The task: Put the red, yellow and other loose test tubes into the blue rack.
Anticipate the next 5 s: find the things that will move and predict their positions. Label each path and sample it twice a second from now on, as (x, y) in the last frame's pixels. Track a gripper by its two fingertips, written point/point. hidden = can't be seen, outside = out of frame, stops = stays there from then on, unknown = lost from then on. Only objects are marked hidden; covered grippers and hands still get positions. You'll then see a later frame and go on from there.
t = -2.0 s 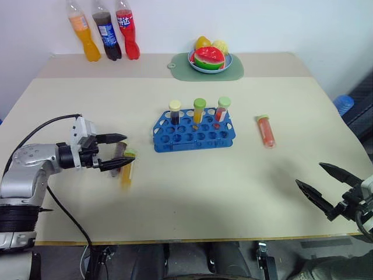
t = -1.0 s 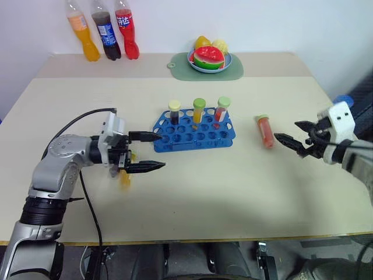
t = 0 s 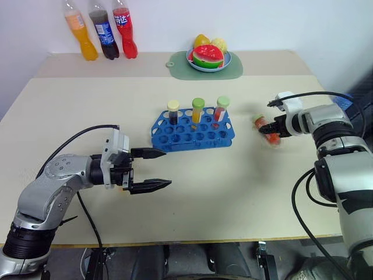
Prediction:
red test tube with green cap: (267, 130) (269, 90) (238, 98) (230, 114) (224, 119) (224, 129) (225, 129) (229, 129) (230, 129) (232, 129) (233, 129)
yellow test tube with green cap: (126, 171) (127, 170) (127, 170) (126, 170) (125, 170) (125, 171) (126, 170) (129, 168) (129, 168) (135, 165) (156, 157)
left gripper: (167, 153)/(172, 181) (167, 150)/(173, 178) (174, 145)/(180, 172) (173, 147)/(178, 173) (169, 146)/(175, 172) (162, 138)/(172, 160) (140, 133)/(156, 140) (142, 150)/(146, 153) (142, 155)/(146, 158) (146, 157)/(151, 160) (159, 149)/(166, 153)
right gripper: (258, 130)/(264, 127) (261, 89)/(273, 83) (230, 96)/(245, 93) (222, 110)/(236, 108) (215, 115)/(231, 112) (210, 133)/(233, 122) (233, 167)/(247, 144) (235, 180)/(245, 154) stops

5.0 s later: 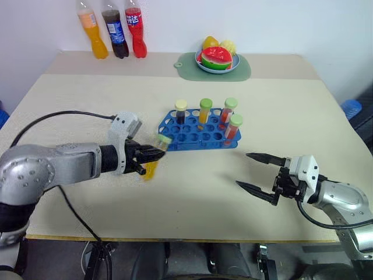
yellow test tube with green cap: (156, 157) (191, 123) (211, 132) (210, 121) (223, 129) (218, 130) (213, 130) (210, 135) (210, 135) (206, 135) (206, 135)
left gripper: (159, 149)/(166, 153) (189, 112)/(199, 121) (211, 124)/(221, 135) (209, 113)/(220, 121) (222, 121)/(232, 129) (217, 122)/(226, 130) (212, 123)/(221, 131) (204, 89)/(221, 104) (149, 117)/(153, 120) (112, 138)/(116, 142) (120, 145)/(124, 149)
right gripper: (235, 181)/(245, 154) (246, 185)/(259, 158) (258, 186)/(273, 160) (256, 187)/(272, 162) (257, 187)/(273, 162) (257, 187)/(274, 162) (257, 186)/(274, 162) (254, 181)/(272, 157) (240, 174)/(255, 151) (231, 177)/(244, 154) (231, 178)/(244, 155)

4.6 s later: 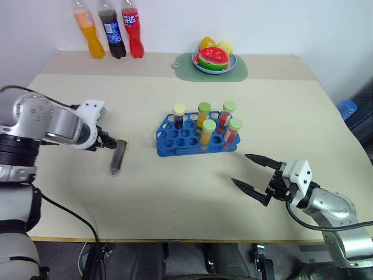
dark test tube with cream cap: (118, 156) (129, 157) (139, 159) (147, 159) (145, 158) (133, 156) (149, 138) (165, 120) (179, 108) (184, 122) (187, 126)
left gripper: (114, 141)/(117, 145) (122, 146)/(125, 149) (130, 150)/(134, 154) (138, 155)/(143, 158) (145, 160)/(149, 164) (133, 158)/(138, 162) (149, 141)/(155, 146) (164, 123)/(172, 129) (177, 112)/(186, 119) (181, 124)/(188, 132) (184, 127)/(190, 136)
right gripper: (231, 178)/(244, 155) (231, 178)/(244, 155) (230, 178)/(244, 155) (230, 179)/(244, 155) (231, 181)/(244, 157) (232, 181)/(246, 158) (234, 179)/(250, 157) (237, 177)/(253, 156) (238, 174)/(256, 155) (234, 171)/(252, 152) (233, 172)/(252, 153)

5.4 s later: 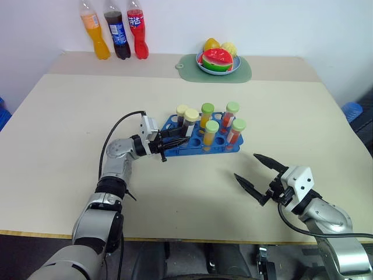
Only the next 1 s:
dark test tube with cream cap: (188, 128) (186, 132) (184, 137)
left gripper: (185, 128)/(191, 138) (185, 127)/(191, 141) (169, 130)/(179, 149)
right gripper: (234, 173)/(253, 154) (234, 172)/(253, 153) (242, 175)/(262, 157)

